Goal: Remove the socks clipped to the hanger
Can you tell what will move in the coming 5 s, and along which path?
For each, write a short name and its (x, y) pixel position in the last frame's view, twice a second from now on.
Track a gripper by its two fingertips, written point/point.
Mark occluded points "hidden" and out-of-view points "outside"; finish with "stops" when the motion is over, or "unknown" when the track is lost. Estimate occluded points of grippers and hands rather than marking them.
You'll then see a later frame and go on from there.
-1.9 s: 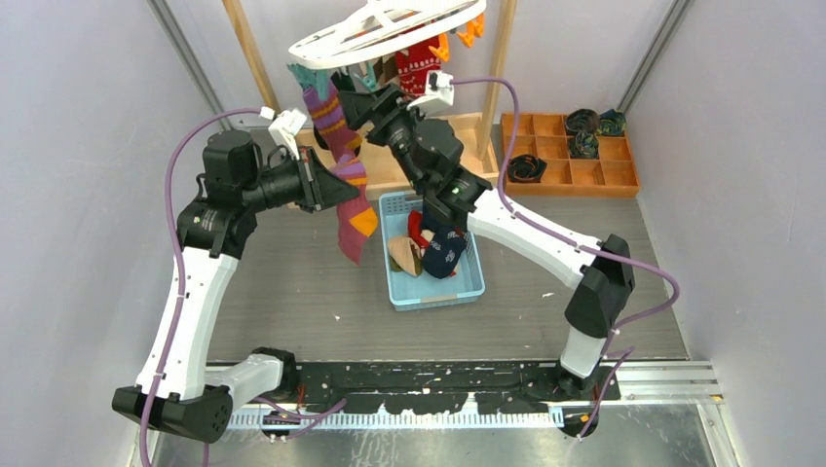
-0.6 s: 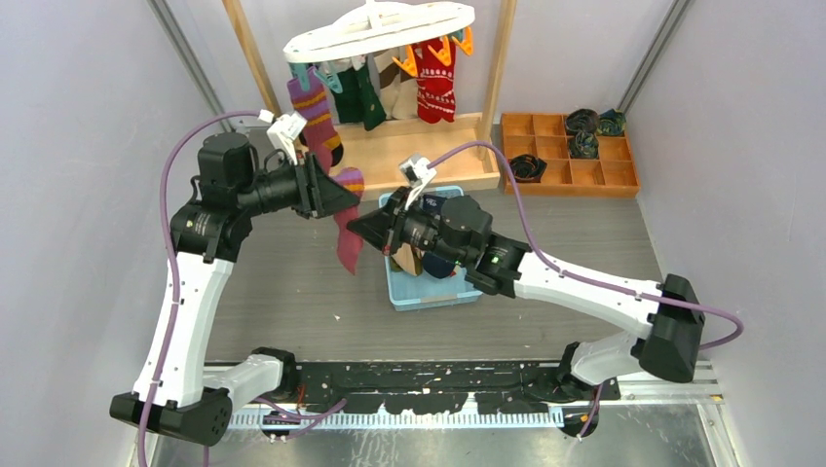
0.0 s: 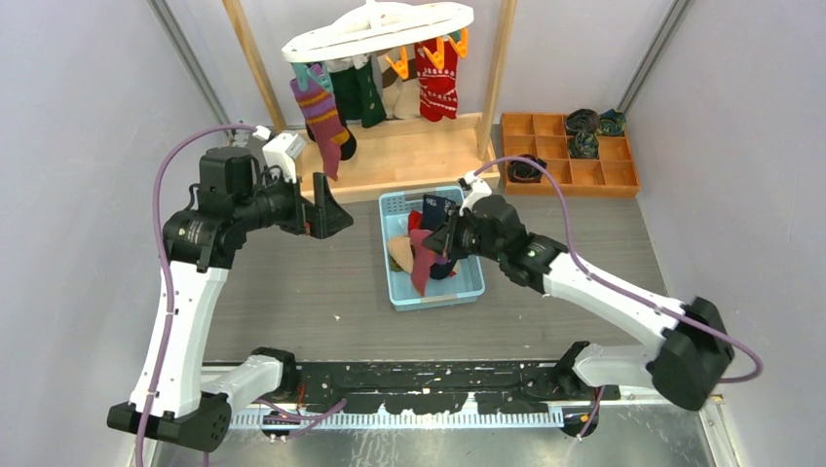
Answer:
purple and maroon striped sock: (321, 125) (316, 126) (319, 127) (319, 126) (319, 126) (317, 126) (315, 137) (336, 166) (383, 168) (379, 177) (375, 177)
black sock with white stripes: (337, 124) (327, 125) (331, 126) (330, 125) (330, 125) (330, 125) (330, 127) (321, 133) (339, 156) (336, 132) (338, 149)
black sock with white stripes: (318, 117) (311, 119) (315, 119) (314, 119) (314, 119) (313, 119) hidden (305, 126) (321, 145) (318, 134) (325, 139)
left gripper: (352, 222)/(320, 174) (337, 223)/(309, 177) (317, 209)/(283, 162) (298, 193)/(258, 146) (294, 189)/(252, 142) (292, 187)/(249, 141) (291, 186)/(247, 141) (304, 193)/(255, 148) (333, 207)/(281, 160) (363, 196)/(314, 149) (376, 194)/(341, 161)
right gripper: (423, 243)/(429, 237) (428, 237)/(430, 227) (430, 248)/(434, 238) (399, 222)/(411, 193) (349, 174)/(371, 148) (321, 134)/(348, 118) (318, 143)/(328, 137) (338, 160)/(343, 155) (376, 181)/(381, 175) (378, 181)/(383, 176) (372, 177)/(377, 173)

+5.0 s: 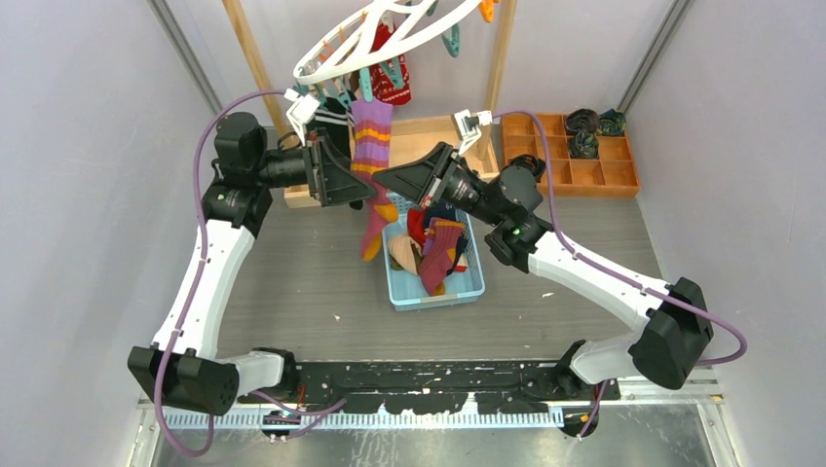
purple and maroon striped sock: (374, 177) (374, 169) (374, 181) (373, 181) (371, 179) (369, 179) (368, 179) (368, 179) (368, 181) (368, 188) (367, 220)
left gripper: (377, 194)/(343, 163) (379, 195)/(367, 183) (382, 198)/(374, 190) (379, 199)/(373, 192) (379, 200)/(373, 194) (378, 201)/(371, 195) (376, 202)/(369, 196) (376, 203)/(369, 196) (375, 203)/(369, 197) (374, 206)/(368, 200) (371, 218)/(366, 212)
right gripper: (372, 177)/(377, 173) (373, 165)/(383, 160) (365, 127)/(391, 121) (353, 105)/(380, 99) (362, 88)/(385, 86) (359, 79)/(380, 79) (358, 74)/(377, 74) (359, 75)/(376, 74) (357, 79)/(370, 76) (354, 76)/(363, 74) (354, 101)/(366, 86)

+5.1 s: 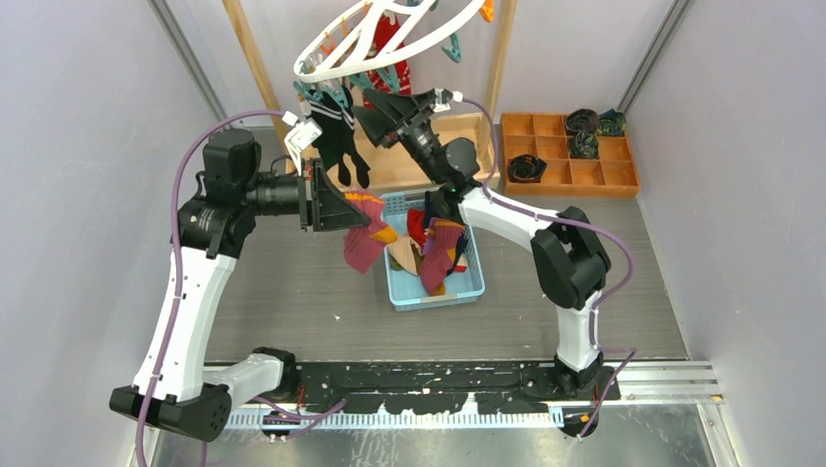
purple and maroon striped sock: (366, 230) (364, 232) (362, 232) (387, 246) (412, 255) (418, 253) stops
black sock with white stripes: (346, 138) (339, 138) (338, 135) (334, 133) (332, 130) (333, 129) (332, 128) (332, 128) (331, 127) (329, 131) (335, 152)
black sock with white stripes: (329, 138) (324, 138) (321, 135) (317, 130) (316, 126) (315, 125) (314, 125) (314, 125) (313, 124) (310, 124) (310, 131)
left gripper: (370, 222)/(365, 215) (369, 222)/(364, 215) (367, 219)/(362, 212) (358, 213)/(333, 181) (335, 201)/(290, 153) (318, 193)/(269, 146) (308, 184)/(255, 139) (292, 175)/(237, 131) (284, 175)/(228, 132) (286, 180)/(229, 138) (289, 192)/(231, 149)
right gripper: (354, 108)/(366, 90) (396, 172)/(413, 168) (375, 205)/(390, 197) (387, 230)/(395, 223) (410, 234)/(416, 228) (416, 208)/(428, 196) (407, 214)/(422, 193) (374, 195)/(378, 169) (341, 165)/(339, 140) (321, 166)/(324, 148) (322, 166)/(328, 160)

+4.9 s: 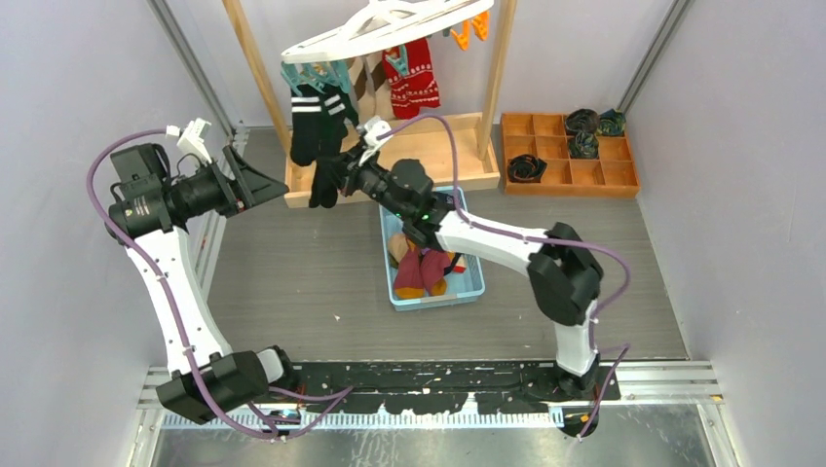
black sock with white stripes: (329, 148) (352, 161) (360, 167) (356, 169) (349, 177) (357, 171) (355, 175) (354, 176) (355, 179) (356, 194) (352, 214)
black sock with white stripes: (305, 128) (322, 138) (324, 137) (324, 149) (322, 144) (320, 141) (323, 143) stops
left gripper: (288, 190)/(230, 146) (299, 198)/(238, 156) (314, 199)/(254, 155) (337, 191)/(280, 147) (353, 178)/(304, 140) (358, 183)/(348, 173) (357, 185)/(351, 178) (358, 186)/(351, 180) (359, 188)/(352, 181) (359, 189)/(352, 183) (359, 197)/(352, 190)
right gripper: (318, 164)/(324, 159) (335, 175)/(340, 167) (346, 185)/(351, 178) (342, 189)/(348, 184) (338, 201)/(346, 195) (364, 159)/(381, 143) (333, 116)/(355, 92) (323, 112)/(338, 89) (328, 101)/(335, 84) (331, 94)/(339, 81) (323, 104)/(345, 84)

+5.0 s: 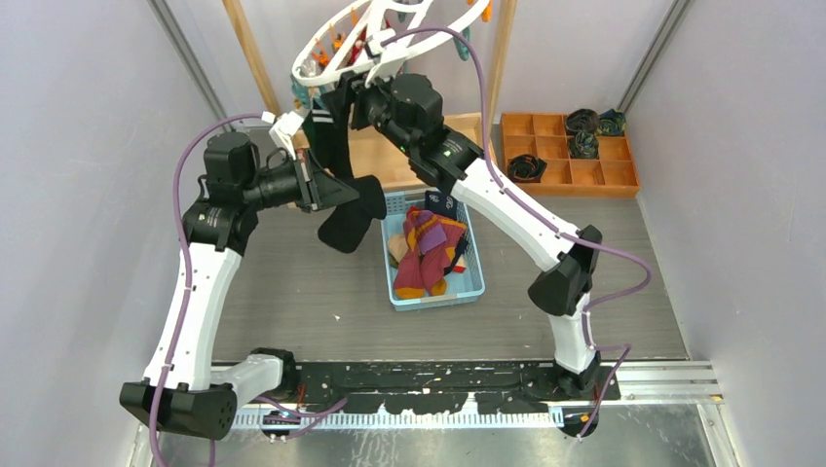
black sock with white stripes: (352, 213) (350, 225) (346, 223) (379, 238) (412, 252) (440, 265) stops
black sock with white stripes: (329, 142) (327, 134) (314, 133) (314, 127) (314, 122) (314, 117) (312, 117) (312, 120) (314, 120) (317, 115) (317, 114)
left gripper: (359, 196)/(352, 190) (357, 203)/(351, 196) (357, 203)/(351, 195) (356, 206)/(336, 183) (354, 209)/(321, 171) (347, 208)/(302, 158) (315, 185)/(264, 140) (297, 182)/(248, 137) (288, 184)/(243, 138) (283, 183)/(240, 135) (281, 183)/(239, 134)
right gripper: (321, 99)/(342, 79) (351, 177)/(376, 160) (354, 222)/(368, 204) (392, 232)/(402, 209) (431, 240)/(437, 212) (460, 248)/(463, 217) (443, 252)/(446, 225) (369, 206)/(371, 174) (323, 167)/(324, 134) (325, 150)/(325, 128) (322, 143)/(324, 123)

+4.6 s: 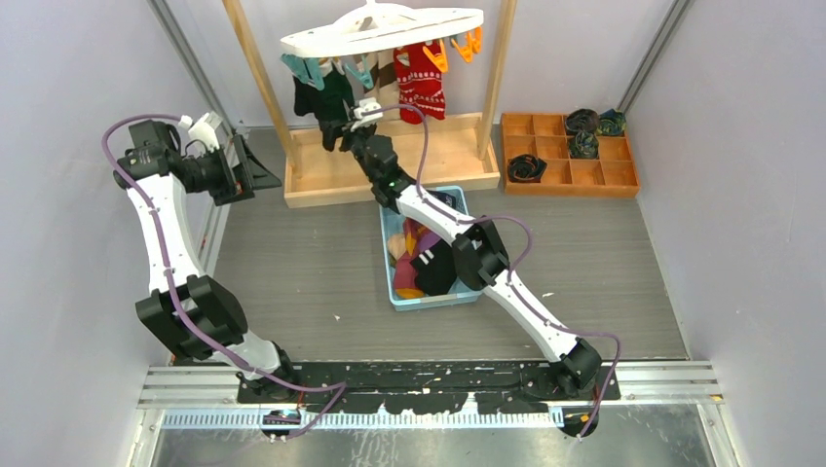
black sock with white stripes: (318, 114) (317, 114) (316, 114) (315, 114) (314, 115) (314, 115) (313, 115) (312, 116) (311, 116) (310, 121) (311, 133)
right gripper: (325, 147)/(325, 126) (322, 142)/(324, 123) (318, 138)/(322, 119) (314, 133)/(321, 115) (311, 128)/(319, 111) (307, 124)/(318, 108) (303, 119)/(316, 104) (300, 114)/(315, 100) (296, 110)/(313, 96) (300, 110)/(313, 101) (310, 118)/(317, 113)

